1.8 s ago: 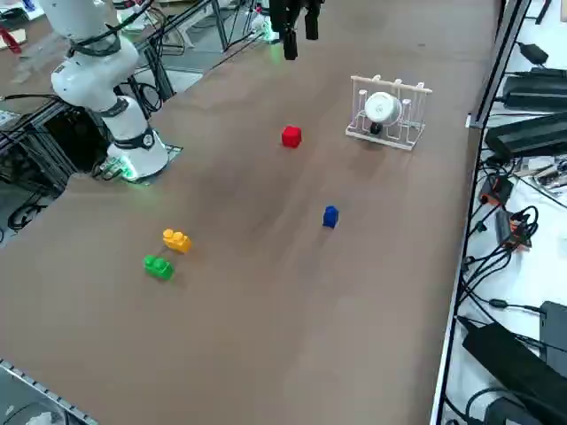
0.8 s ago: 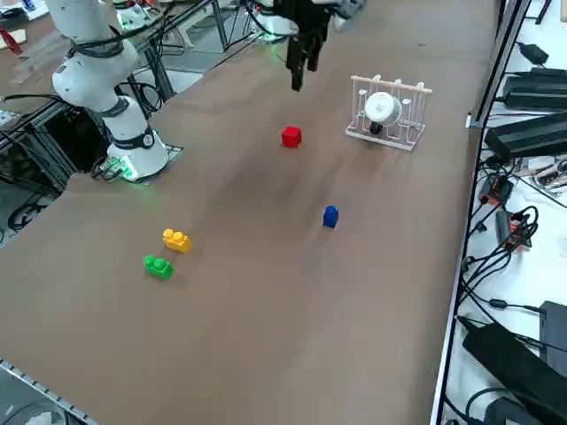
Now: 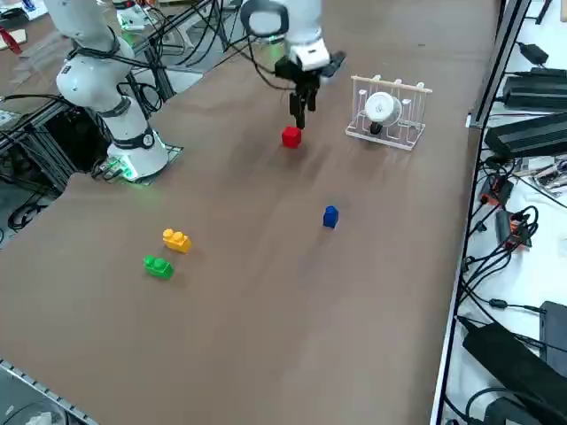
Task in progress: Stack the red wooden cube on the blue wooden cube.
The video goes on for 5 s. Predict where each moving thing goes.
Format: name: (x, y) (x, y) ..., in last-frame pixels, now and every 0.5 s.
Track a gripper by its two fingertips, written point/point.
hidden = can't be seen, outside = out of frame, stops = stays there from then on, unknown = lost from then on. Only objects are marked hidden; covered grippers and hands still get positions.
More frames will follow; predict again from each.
red wooden cube: (291, 136) (291, 136) (291, 136) (291, 136) (294, 135) (298, 132) (302, 130) (312, 124) (319, 133) (322, 155) (326, 171)
gripper: (301, 128)/(312, 112) (293, 135)/(304, 119) (289, 137)/(300, 121) (286, 142)/(296, 126) (285, 145)/(295, 130) (286, 145)/(294, 134) (296, 139)/(303, 127) (307, 134)/(312, 121) (314, 144)/(317, 129) (318, 168)/(318, 152) (323, 188)/(323, 170)

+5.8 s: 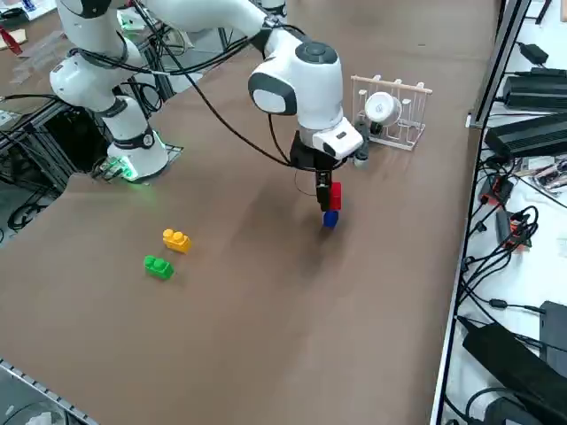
gripper: (325, 209)/(327, 190) (323, 212)/(324, 193) (322, 213)/(323, 194) (323, 213)/(324, 194) (325, 213)/(326, 194) (325, 213)/(326, 195) (324, 214)/(325, 195) (324, 214)/(325, 195) (324, 216)/(325, 192) (326, 216)/(327, 191) (334, 197)/(335, 170)

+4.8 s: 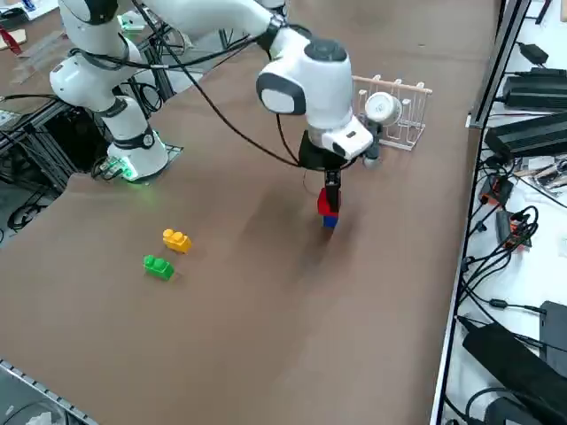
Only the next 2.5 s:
gripper: (333, 211)/(334, 185) (326, 170)/(329, 145) (309, 113)/(320, 89) (301, 58)/(317, 36) (300, 40)/(319, 20) (278, 56)/(299, 37)

